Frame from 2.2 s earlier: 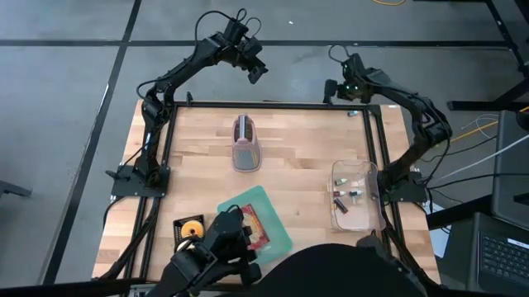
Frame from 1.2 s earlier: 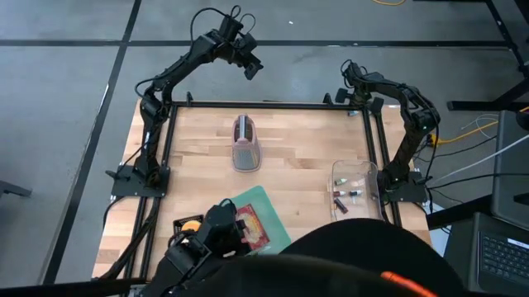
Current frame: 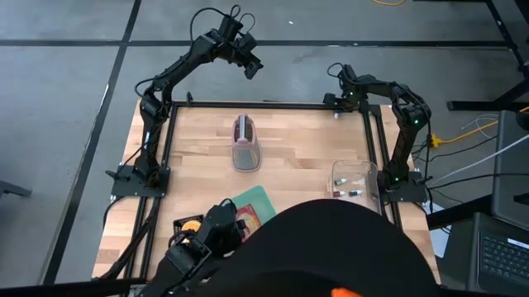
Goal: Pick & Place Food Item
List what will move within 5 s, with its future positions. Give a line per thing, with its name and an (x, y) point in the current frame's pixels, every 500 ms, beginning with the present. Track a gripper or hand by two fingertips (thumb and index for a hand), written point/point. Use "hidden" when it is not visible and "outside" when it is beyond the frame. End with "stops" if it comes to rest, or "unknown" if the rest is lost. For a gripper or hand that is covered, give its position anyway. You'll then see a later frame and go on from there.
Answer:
small teal and white cylinder: (336, 114) (324, 122) (312, 130) (309, 131) (309, 131) (309, 131) (309, 131) (309, 131) (310, 131) (310, 131) hidden
gloved human hand: outside outside (250, 253)/(246, 230) (246, 247)/(242, 226) (240, 238)/(237, 220) (236, 233)/(233, 217) (227, 233)/(224, 216) stops
robot's left gripper: (260, 62)/(263, 67) (260, 62)/(263, 67) (265, 66)/(267, 71) (258, 59)/(261, 64) (253, 41)/(256, 46) (252, 35)/(257, 39) (242, 45)/(247, 48) (240, 47)/(244, 50) (241, 53)/(246, 56) stops
robot's right gripper: (334, 114)/(334, 114) (312, 115)/(312, 115) (295, 96)/(295, 96) (302, 115)/(308, 113) (305, 120)/(311, 116) (301, 122)/(307, 120) (307, 124)/(319, 121) (304, 130)/(314, 129) (305, 130)/(314, 129) (304, 133)/(313, 133) (307, 133)/(310, 132)

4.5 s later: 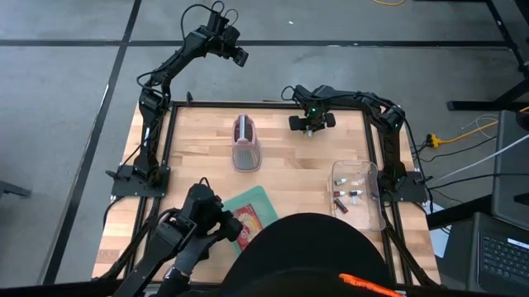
small teal and white cylinder: (310, 131) hidden hidden hidden (333, 148) (346, 176) (351, 198) (341, 200) stops
gloved human hand: (226, 232)/(225, 215) (228, 232)/(226, 215) (229, 232)/(226, 214) outside outside outside outside (229, 231)/(226, 214) (220, 243)/(217, 224) outside outside
robot's left gripper: (241, 53)/(246, 56) (241, 53)/(246, 56) (246, 49)/(250, 52) (247, 48)/(251, 51) (247, 48)/(252, 51) (248, 47)/(252, 49) (248, 47)/(252, 49) (248, 46)/(252, 48) (254, 2)/(257, 6) outside (192, 15)/(192, 23)
robot's right gripper: (304, 133)/(313, 133) (307, 133)/(310, 132) (304, 123)/(306, 123) (303, 110)/(306, 110) (319, 135)/(322, 135) (344, 175)/(347, 175) (358, 197)/(365, 195) (347, 184)/(358, 181) (312, 119)/(319, 117) (308, 81)/(309, 76) (306, 84)/(306, 82)

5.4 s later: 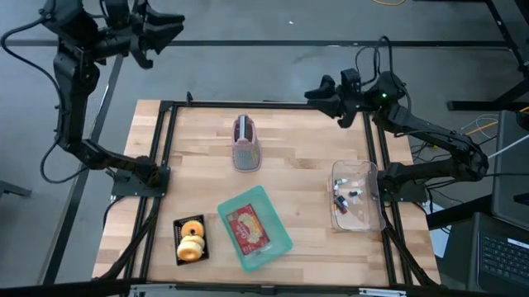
robot's left gripper: (183, 14)/(183, 21) (155, 41)/(158, 51) (148, 74)/(149, 82) (151, 102)/(154, 107) (167, 110)/(171, 113) (176, 118)/(181, 119) (184, 123)/(189, 125) (185, 124)/(190, 126) (186, 124)/(191, 127) (186, 124)/(191, 127) (193, 130)/(197, 133)
robot's right gripper: (307, 99)/(303, 92) (332, 120)/(324, 109) (362, 134)/(357, 123) (341, 134)/(339, 125) (332, 138)/(332, 131) (329, 148)/(329, 140) (327, 158)/(327, 151) stops

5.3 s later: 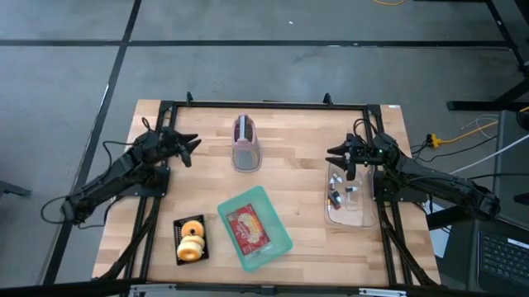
robot's left gripper: (198, 135)/(201, 139) (203, 144)/(205, 149) (206, 146)/(208, 152) (208, 144)/(209, 150) (209, 148)/(210, 155) stops
robot's right gripper: (325, 158)/(326, 151) (331, 161)/(330, 152) (340, 160)/(338, 150) stops

